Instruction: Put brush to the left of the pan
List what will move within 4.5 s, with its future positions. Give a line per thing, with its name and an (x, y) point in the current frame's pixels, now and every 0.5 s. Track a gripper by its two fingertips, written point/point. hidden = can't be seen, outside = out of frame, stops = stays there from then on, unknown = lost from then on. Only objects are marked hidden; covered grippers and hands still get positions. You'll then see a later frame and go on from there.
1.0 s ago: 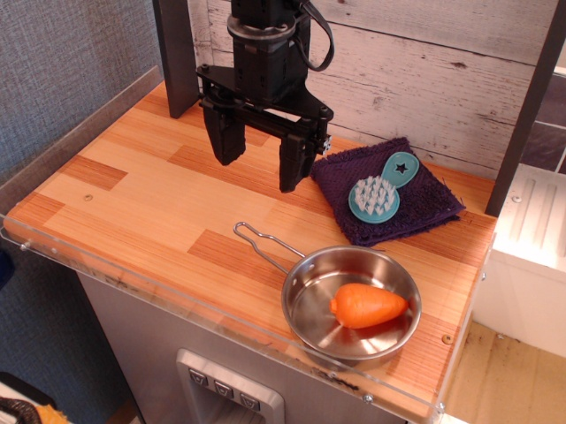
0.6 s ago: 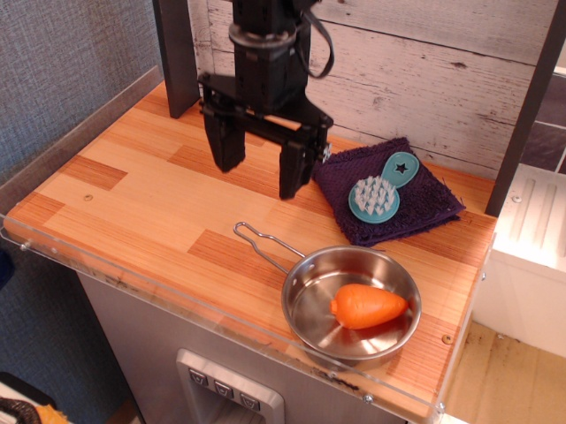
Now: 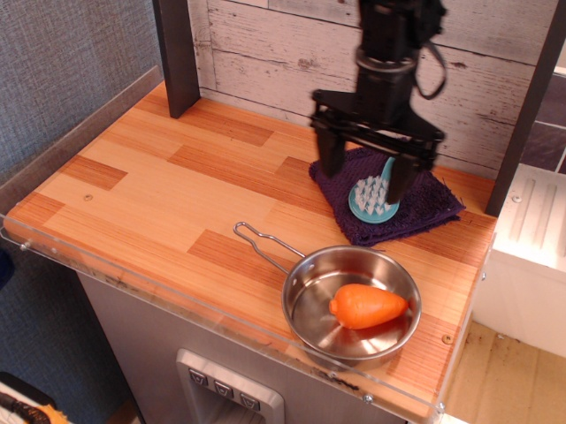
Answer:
teal brush with white bristles: (383, 188) (387, 190) (388, 193) (325, 162) (224, 165) (170, 203) (173, 242) (180, 248) stops
black robot gripper: (331, 173)/(393, 201) (345, 191)/(407, 217) (348, 203)/(403, 226) (289, 173)/(344, 195) (187, 177)/(235, 202) (128, 214)/(175, 241) (133, 255)/(177, 282) (130, 239)/(176, 268) (113, 202)/(164, 233) (103, 186)/(152, 221)

